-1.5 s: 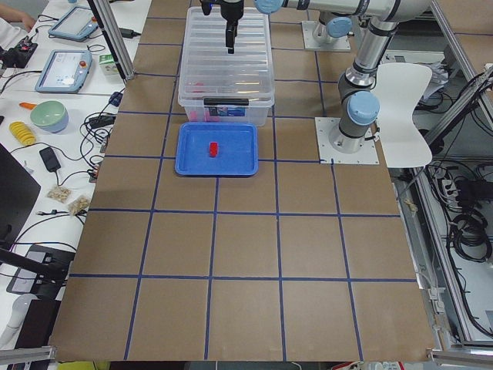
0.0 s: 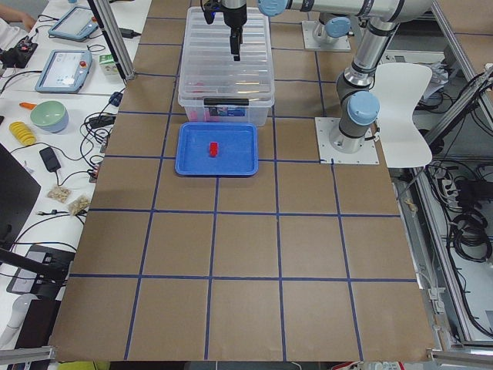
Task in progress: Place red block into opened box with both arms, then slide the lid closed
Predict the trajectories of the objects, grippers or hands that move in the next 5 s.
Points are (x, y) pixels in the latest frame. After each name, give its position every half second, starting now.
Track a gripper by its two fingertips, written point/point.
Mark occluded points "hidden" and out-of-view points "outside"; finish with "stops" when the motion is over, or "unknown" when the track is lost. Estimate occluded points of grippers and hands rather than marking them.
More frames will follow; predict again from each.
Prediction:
red block: (213, 149) (213, 149) (213, 149) (213, 149) (213, 149) (213, 149) (213, 149) (213, 149) (213, 149) (212, 143) (209, 133)
clear ribbed plastic lid: (226, 53) (226, 53) (226, 53) (226, 52) (227, 49) (227, 43) (227, 38) (227, 31) (228, 26) stops
robot's left gripper: (238, 61)/(240, 46) (236, 64)/(237, 48) (228, 79)/(227, 62) (222, 100)/(214, 84) (220, 121)/(206, 107) (223, 133)/(206, 122) (225, 142)/(208, 133) (223, 150)/(206, 141) (222, 154)/(206, 145) (220, 155)/(208, 149) (215, 153)/(209, 150)
robot's right gripper: outside (228, 9)/outside (226, 14)/(227, 4) (225, 14)/(226, 5) (224, 11)/(226, 1) (225, 6)/outside (226, 3)/outside outside outside outside outside

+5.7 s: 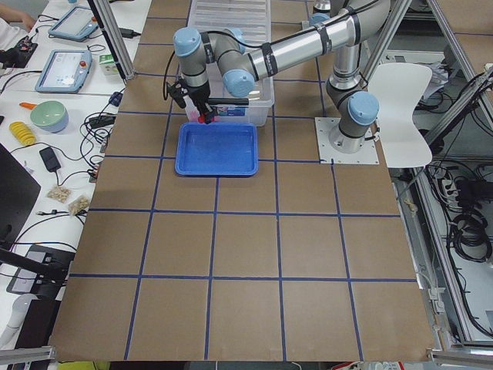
red block: (206, 118) (213, 83) (218, 81) (224, 82) (224, 88) (222, 95) hidden hidden hidden hidden hidden
robot's left gripper: (209, 123)/(204, 118) (214, 88)/(211, 82) (223, 78)/(221, 73) (225, 89)/(225, 84) (226, 95)/(225, 89) (224, 100)/(223, 94) (222, 105)/(222, 100) (222, 108)/(222, 102) (220, 107)/(219, 92) (218, 94)/(217, 79) (219, 76)/(218, 62)

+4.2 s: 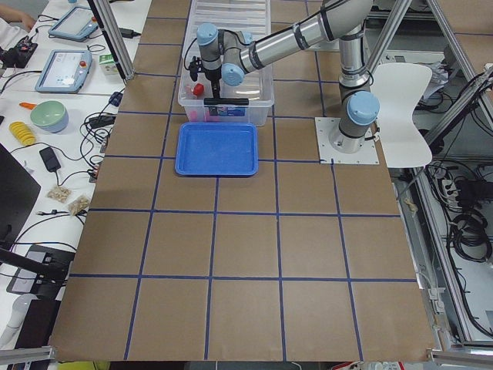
clear ribbed plastic lid: (229, 22) (229, 22) (229, 22) (229, 22) (229, 22) (229, 22) (229, 22) (229, 22) (228, 24) (228, 28) (228, 35)
robot's left gripper: (219, 103)/(218, 89) (217, 87)/(216, 72) (225, 68)/(224, 53) (243, 60)/(241, 47) (247, 69)/(247, 56) stops
robot's right gripper: outside outside outside outside outside outside outside outside outside outside (232, 0)/outside

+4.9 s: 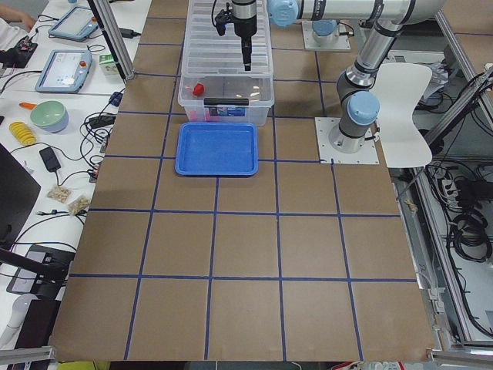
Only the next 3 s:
clear ribbed plastic lid: (228, 34) (227, 41) (227, 48) (226, 53) stops
robot's right gripper: outside (230, 5)/outside (228, 10)/(229, 1) (224, 8)/outside outside outside outside

